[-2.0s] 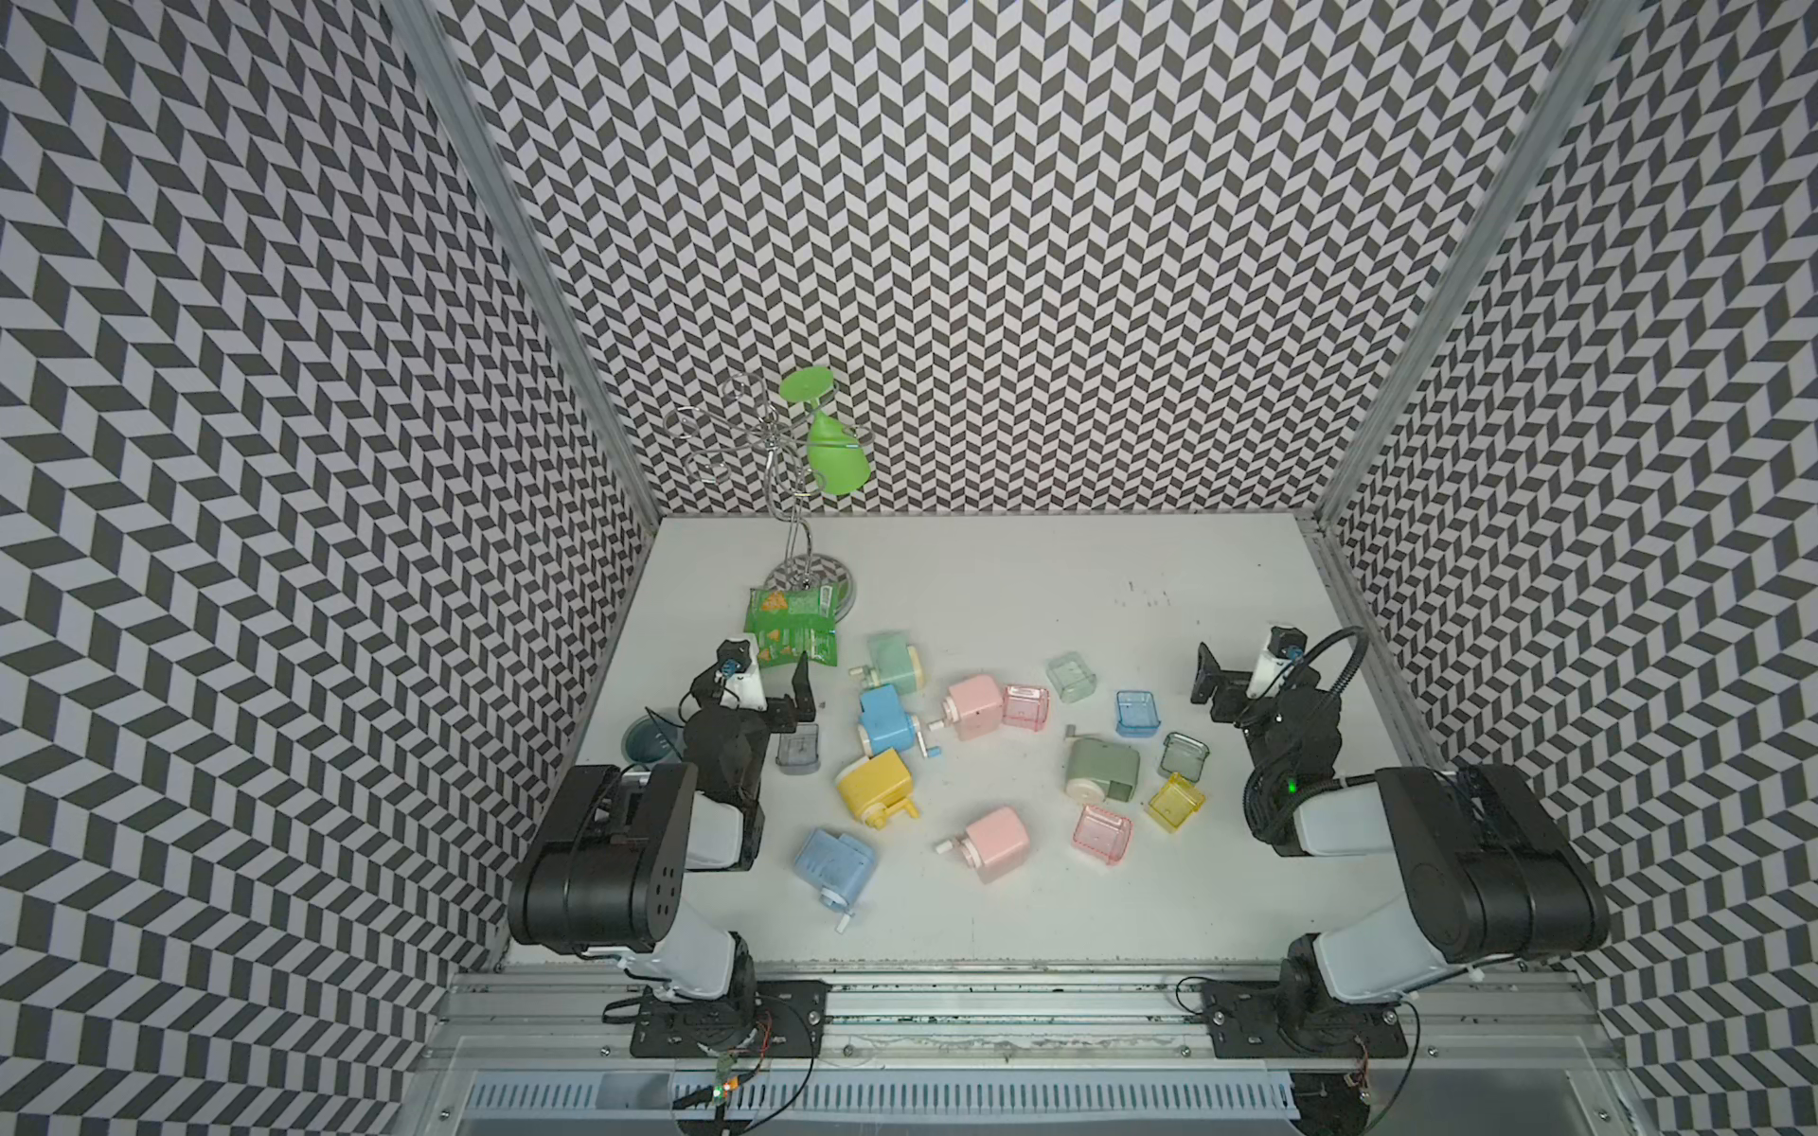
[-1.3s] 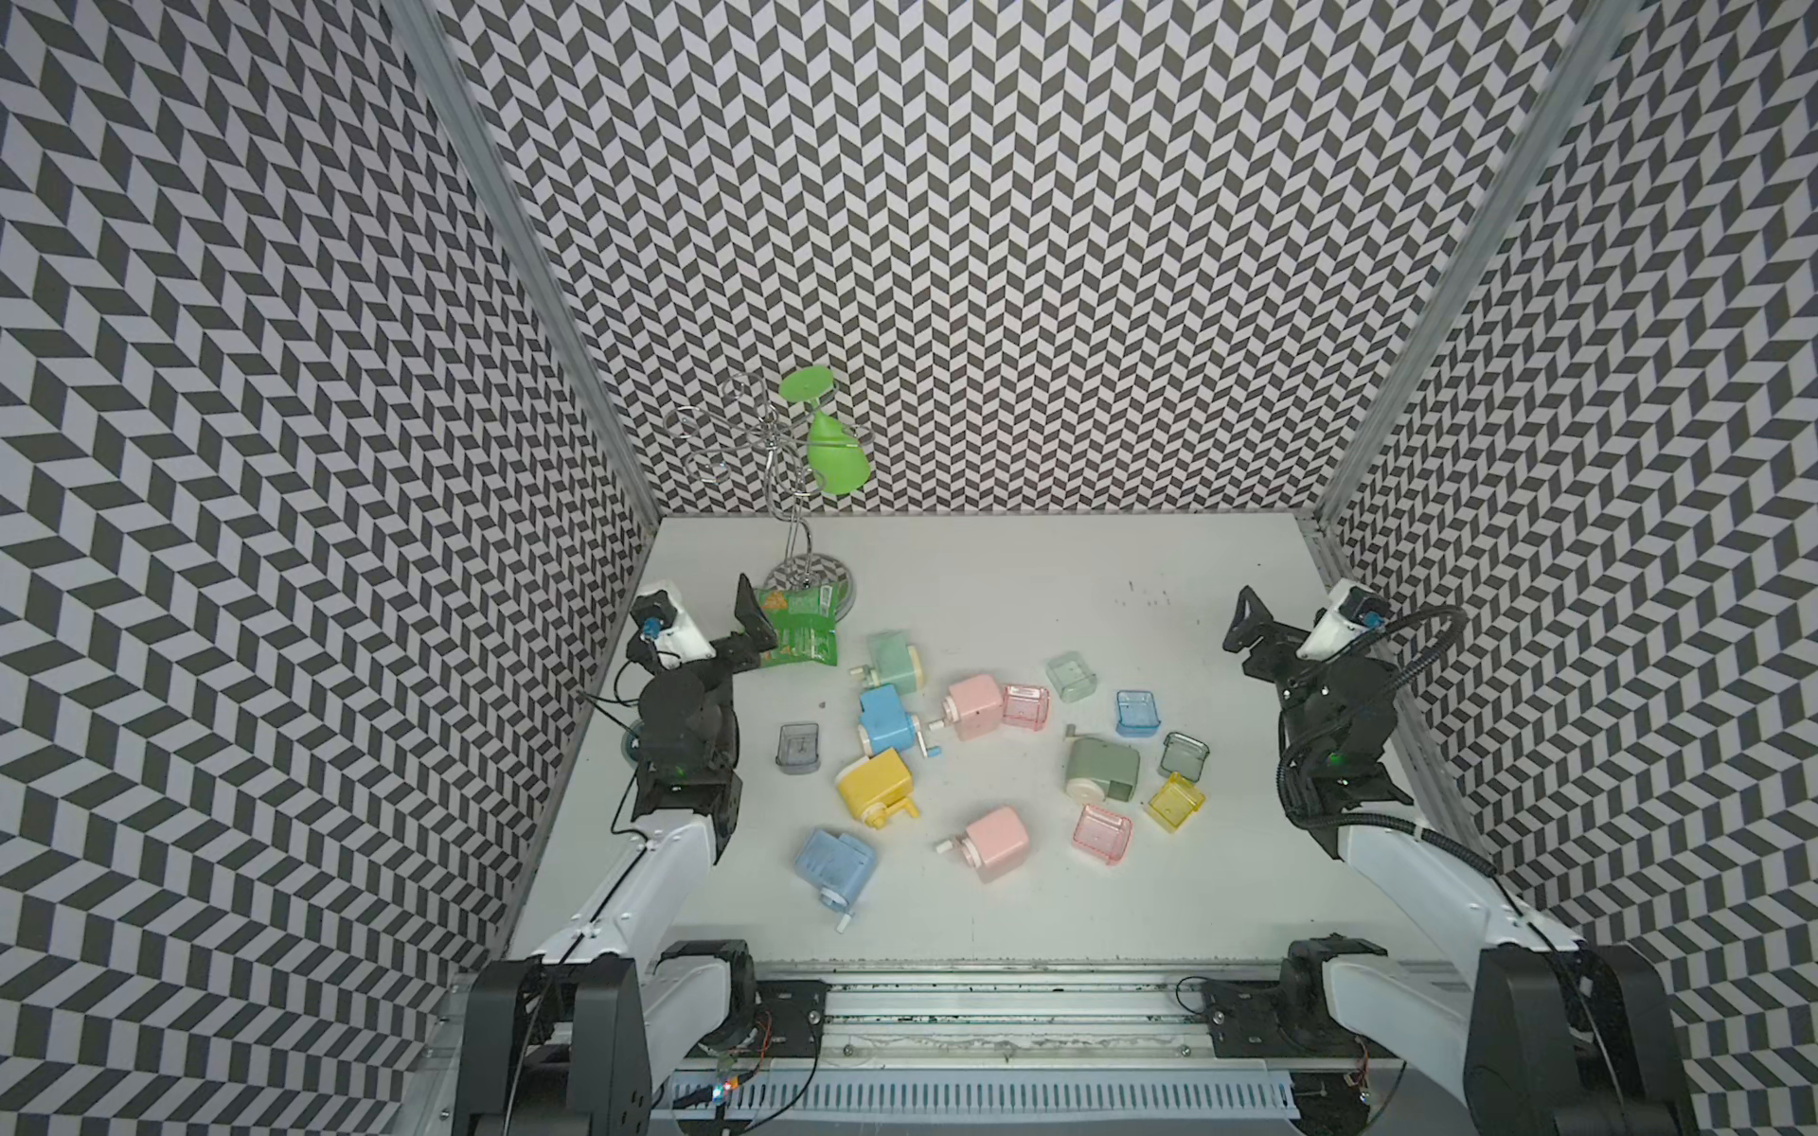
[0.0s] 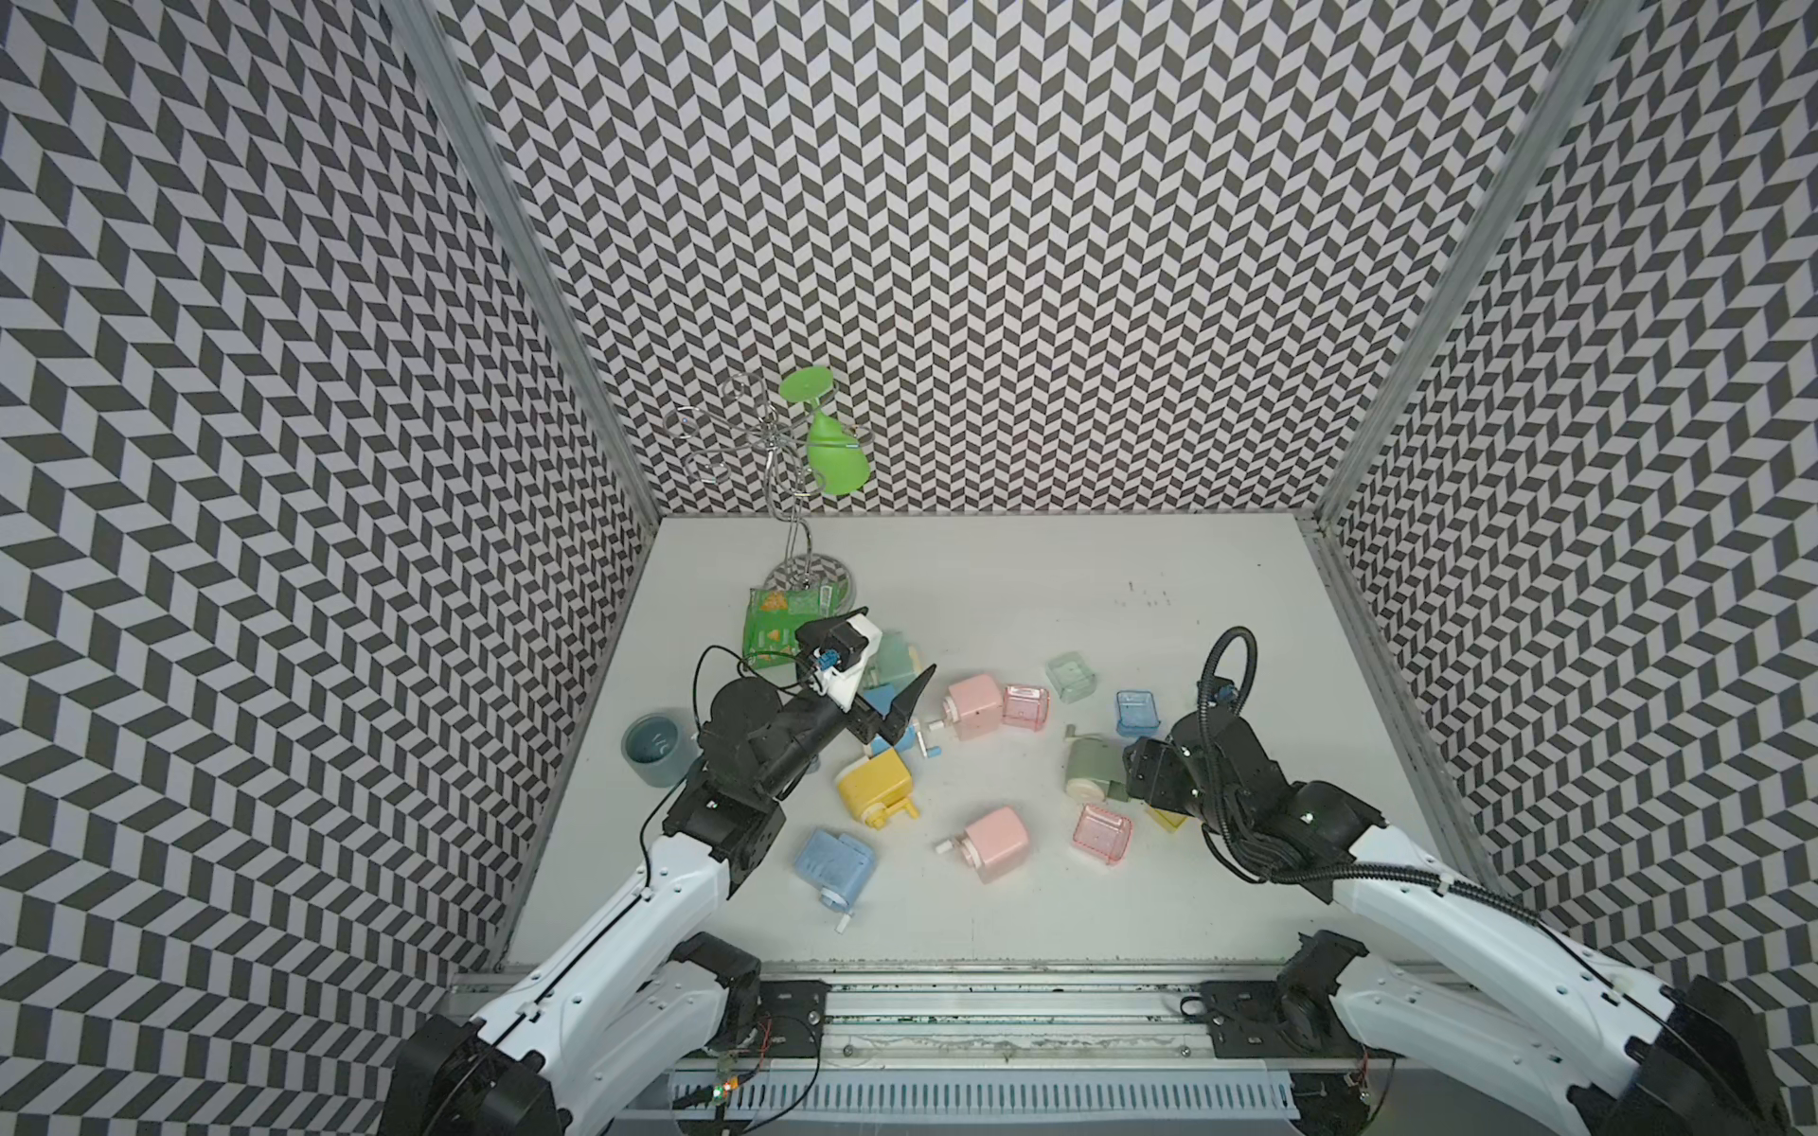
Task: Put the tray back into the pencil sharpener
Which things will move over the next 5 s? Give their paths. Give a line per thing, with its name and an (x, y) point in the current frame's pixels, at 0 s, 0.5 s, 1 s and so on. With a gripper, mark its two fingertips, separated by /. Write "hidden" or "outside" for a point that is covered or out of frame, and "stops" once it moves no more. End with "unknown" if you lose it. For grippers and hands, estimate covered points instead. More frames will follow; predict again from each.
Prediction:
left gripper: (866, 613)/(937, 665) (884, 625)/(949, 676) (897, 632)/(958, 683) (902, 633)/(961, 684) (905, 633)/(962, 684) (914, 641)/(968, 695) (934, 661)/(981, 720) (965, 687)/(1001, 749) (1000, 725)/(1022, 784) (1011, 763)/(1026, 819) (1016, 787)/(1026, 849)
right gripper: (1125, 772)/(1136, 741) (1128, 807)/(1140, 775) (1118, 832)/(1128, 803) (1113, 845)/(1121, 819) (1111, 848)/(1118, 825) (1109, 851)/(1115, 832) (1107, 857)/(1110, 837) (1103, 857)/(1106, 837) (1118, 840)/(1117, 813) (1143, 820)/(1138, 783) (1140, 818)/(1134, 781)

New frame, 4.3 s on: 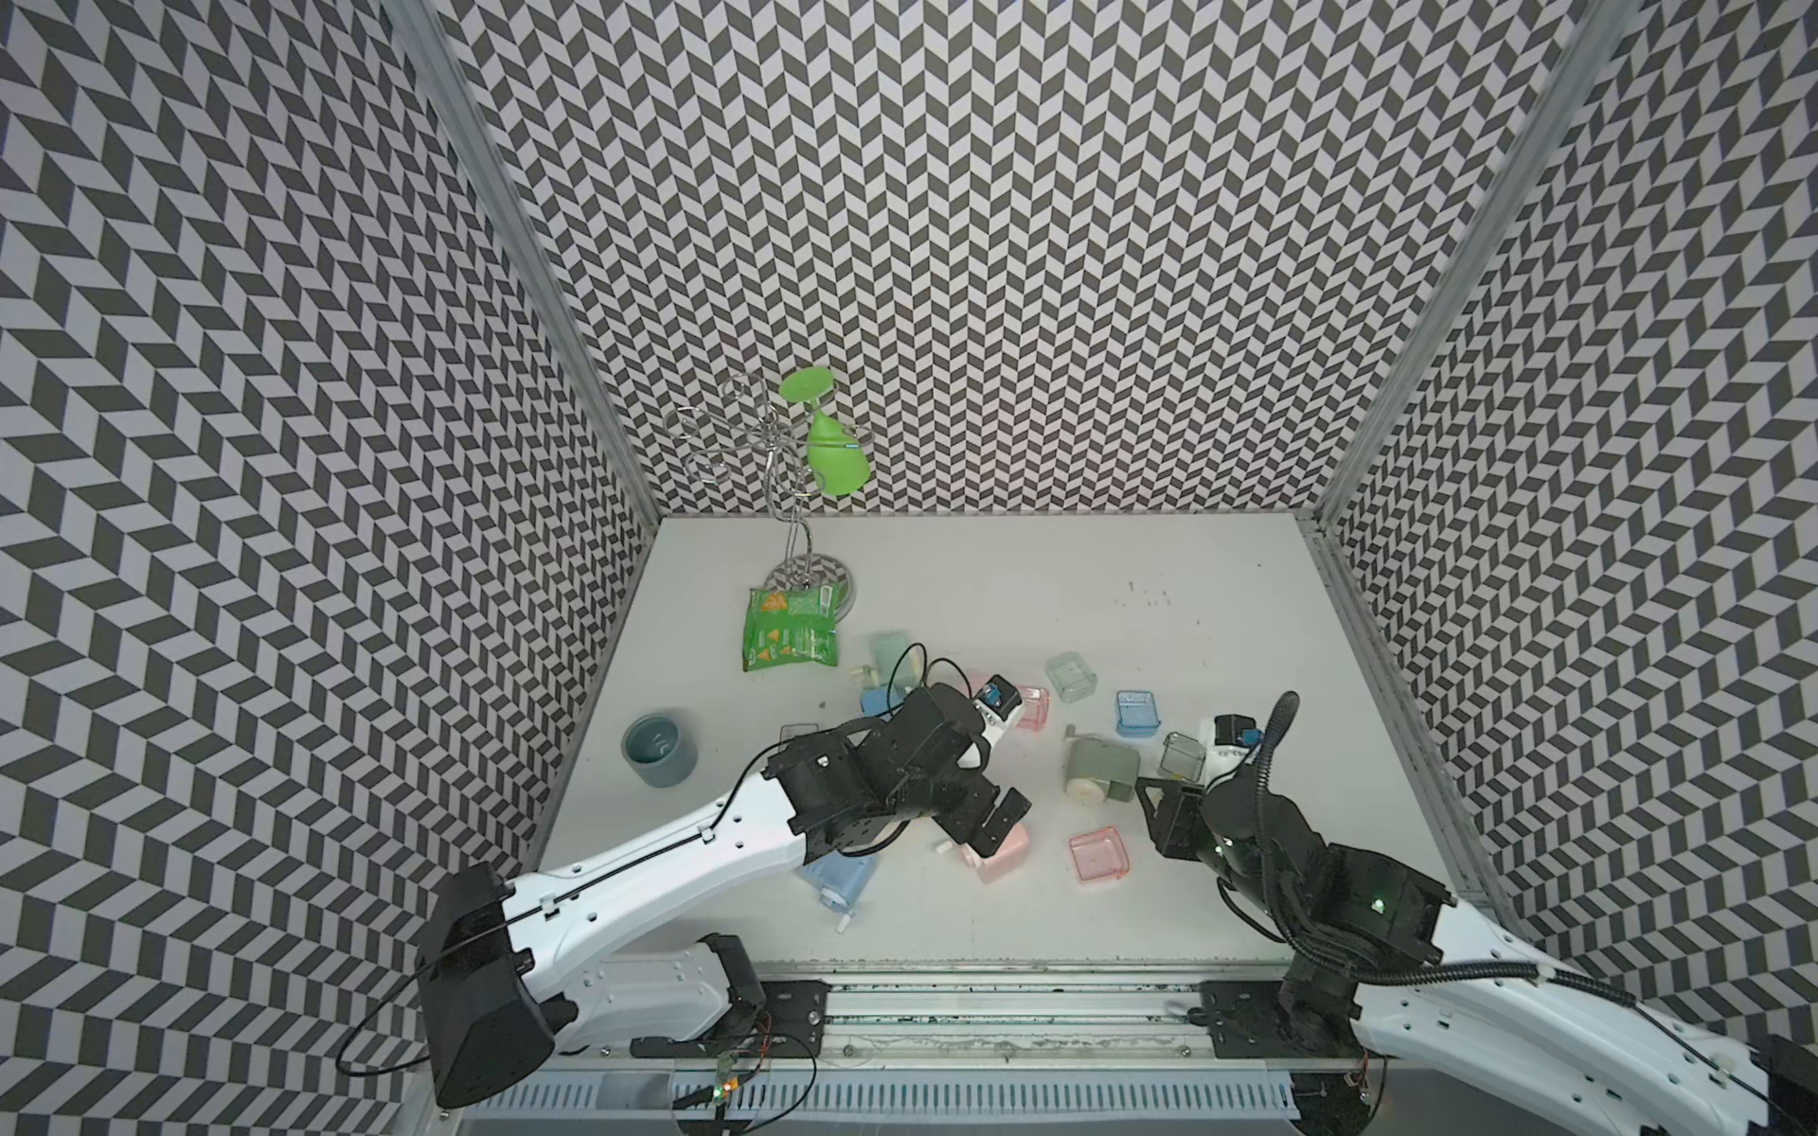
pink pencil sharpener: (991, 843) hidden (997, 841) (1000, 839) (1008, 838) (1016, 839) (1023, 840) stops
left gripper: (1008, 753)/(1026, 807) (1014, 777)/(1026, 837) (1014, 795)/(1024, 856) (1006, 801)/(1016, 859) (1006, 804)/(1013, 861) (1013, 805)/(1019, 861) (1020, 806)/(1028, 863) stops
right gripper: (1145, 821)/(1139, 784) (1141, 819)/(1136, 782) (1136, 821)/(1131, 785) (1132, 824)/(1126, 790) (1122, 830)/(1118, 798) (1110, 843)/(1109, 816) (1100, 858)/(1102, 838) stops

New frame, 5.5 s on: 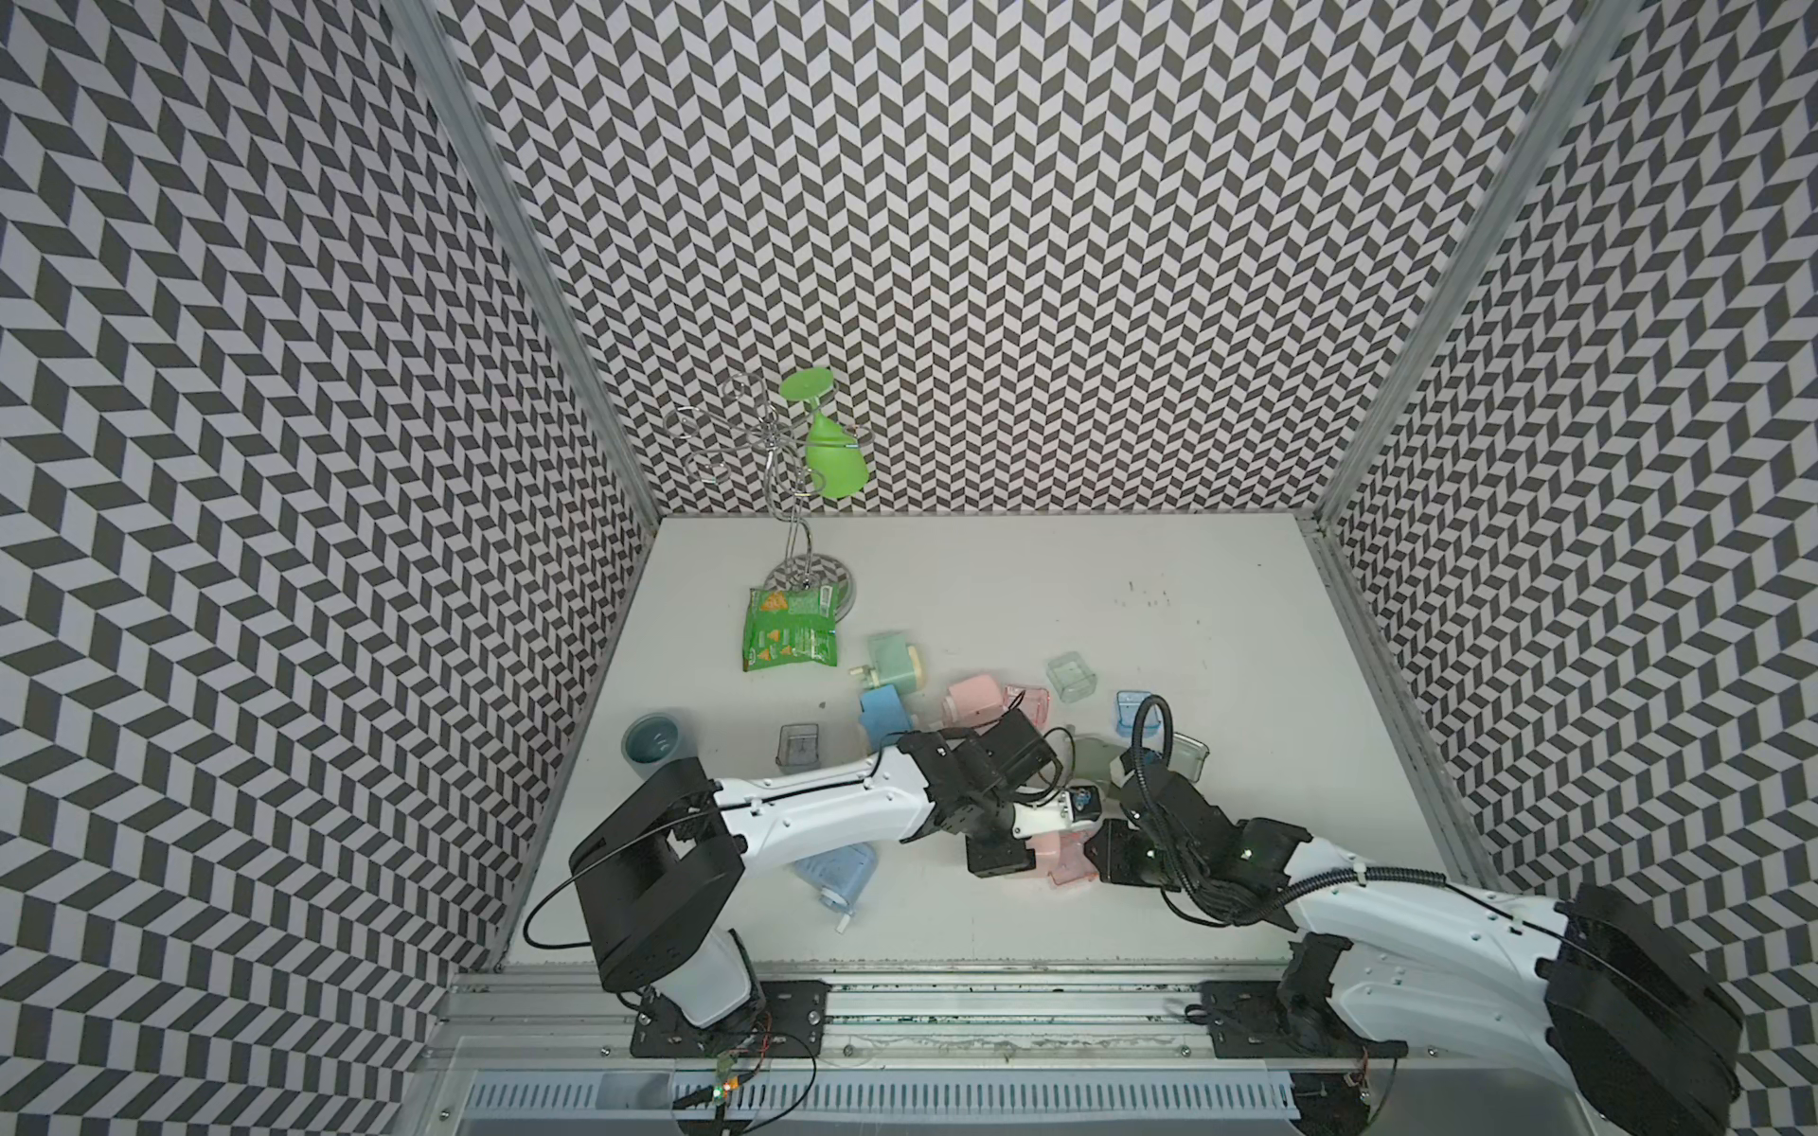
clear pink tray: (1071, 858) (1069, 856) (1068, 855) (1062, 852) (1057, 852) (1055, 852) (1049, 852) (1044, 852) (1042, 852) (1042, 850) (1042, 826)
right gripper: (1085, 858)/(1088, 841) (1084, 856)/(1086, 841) (1084, 855)/(1087, 841) (1077, 855)/(1080, 841) (1091, 843)/(1091, 826) (1081, 858)/(1083, 843) (1068, 865)/(1073, 853) (1074, 854)/(1078, 843) (1110, 828)/(1112, 815) (1130, 815)/(1133, 801) (1137, 811)/(1140, 794)

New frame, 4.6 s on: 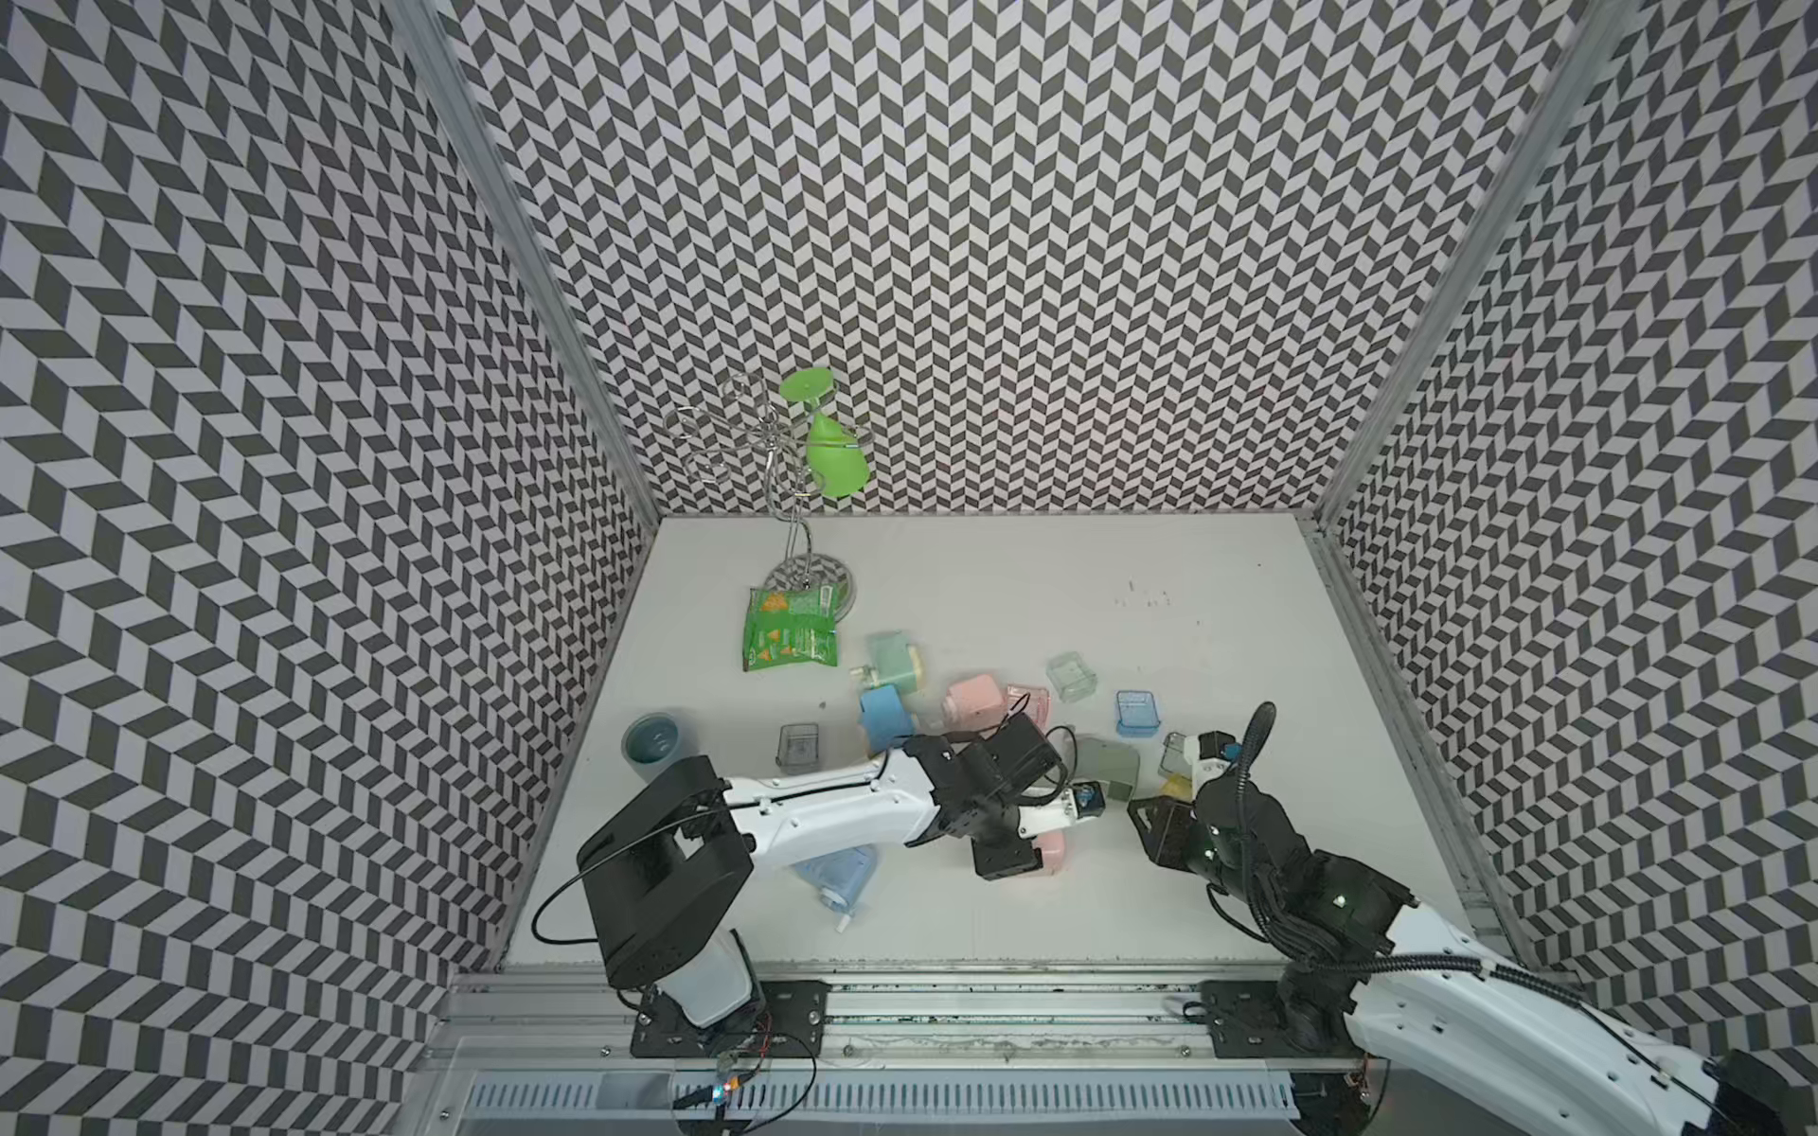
pink pencil sharpener: (1037, 843) (1034, 818) hidden hidden (814, 686) (821, 693) (821, 686) (819, 680) hidden hidden hidden
left gripper: (1031, 807)/(1042, 866) (1026, 787)/(1042, 838) (994, 738)/(1006, 787) (857, 665)/(872, 705) (796, 677)/(837, 674) (801, 681)/(843, 676) (801, 677)/(851, 674) (803, 640)/(848, 644) (849, 599)/(901, 625) (893, 591)/(946, 632) (926, 593)/(976, 644)
right gripper: (1131, 815)/(1133, 801) (1139, 809)/(1142, 792) (1133, 801)/(1133, 784) (1124, 766)/(1127, 749) (1121, 739)/(1124, 722) (1130, 730)/(1133, 713) (1133, 728)/(1136, 710) (1129, 734)/(1134, 717) (1114, 742)/(1122, 725) (1105, 747)/(1114, 730) (1088, 736)/(1097, 718)

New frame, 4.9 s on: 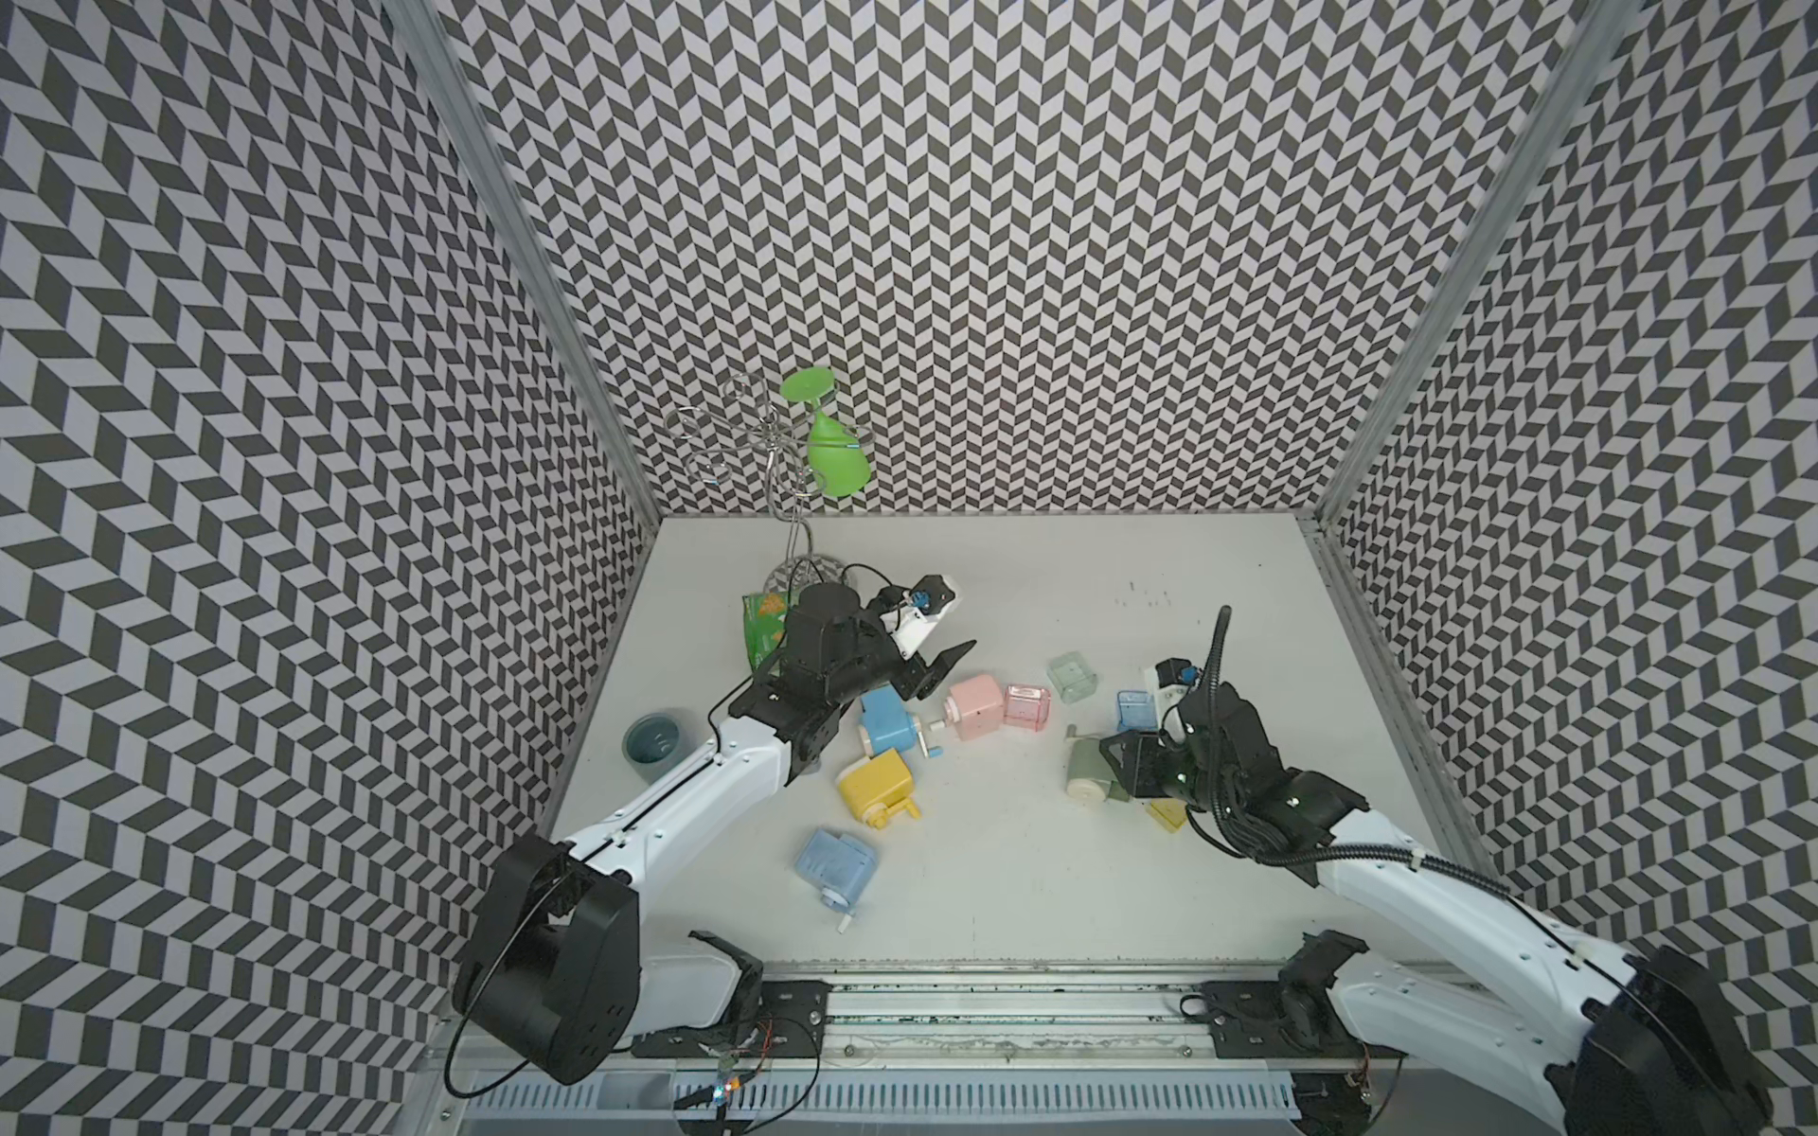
pink pencil sharpener: (972, 707) (972, 707) (972, 707) (972, 707) (972, 707) (972, 707) (972, 707) (975, 707) (976, 710) (970, 737) (965, 755)
left gripper: (926, 591)/(977, 642) (925, 599)/(974, 650) (922, 599)/(971, 648) (920, 599)/(969, 648) (937, 625)/(981, 671) (955, 650)/(986, 697) (967, 669)/(987, 718) (972, 676)/(984, 727) (971, 682)/(987, 733) (966, 710)/(981, 763) (962, 729)/(976, 784)
right gripper: (1099, 750)/(1108, 733) (1051, 695)/(1059, 676) (1039, 708)/(1043, 688) (1031, 714)/(1034, 694) (1033, 711)/(1036, 691) (1046, 700)/(1051, 680) (1054, 693)/(1060, 673) (1057, 693)/(1063, 673) (1057, 695)/(1062, 676) (1044, 708)/(1046, 688) (1036, 717)/(1036, 697)

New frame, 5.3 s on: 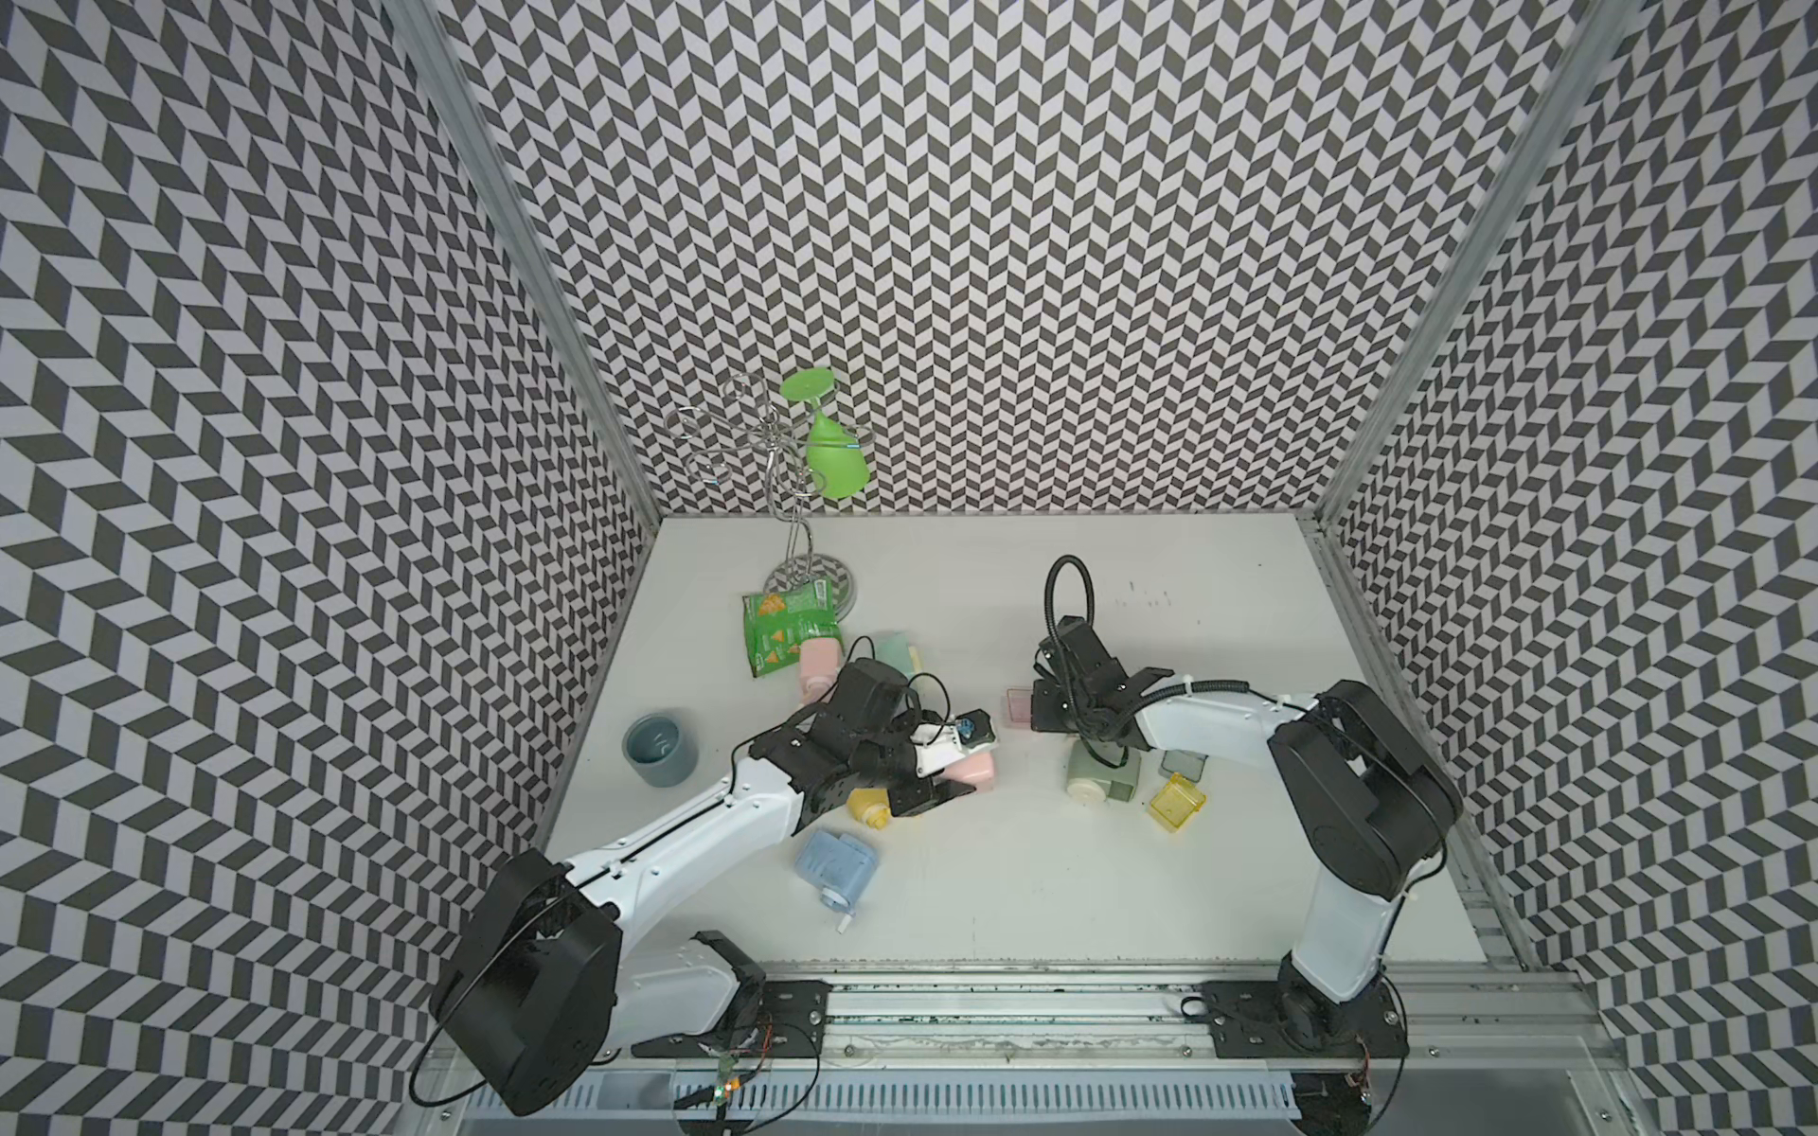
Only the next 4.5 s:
pink pencil sharpener: (963, 758) (965, 768) (970, 780) (979, 813) (983, 825) stops
clear pink tray: (1026, 707) (1041, 753) (1058, 807) (1067, 851) (1064, 858) (1057, 856) (1046, 848) stops
left gripper: (960, 733)/(974, 790) (962, 741)/(976, 797) (967, 751)/(981, 808) (974, 787)/(983, 840) (979, 798)/(987, 851) stops
right gripper: (1034, 719)/(1034, 699) (1058, 763)/(1058, 743) (1079, 815)/(1079, 795) (1085, 859)/(1085, 840) (1081, 866)/(1081, 846) (1075, 864)/(1075, 845) (1065, 856)/(1065, 836) (1057, 847)/(1057, 828) stops

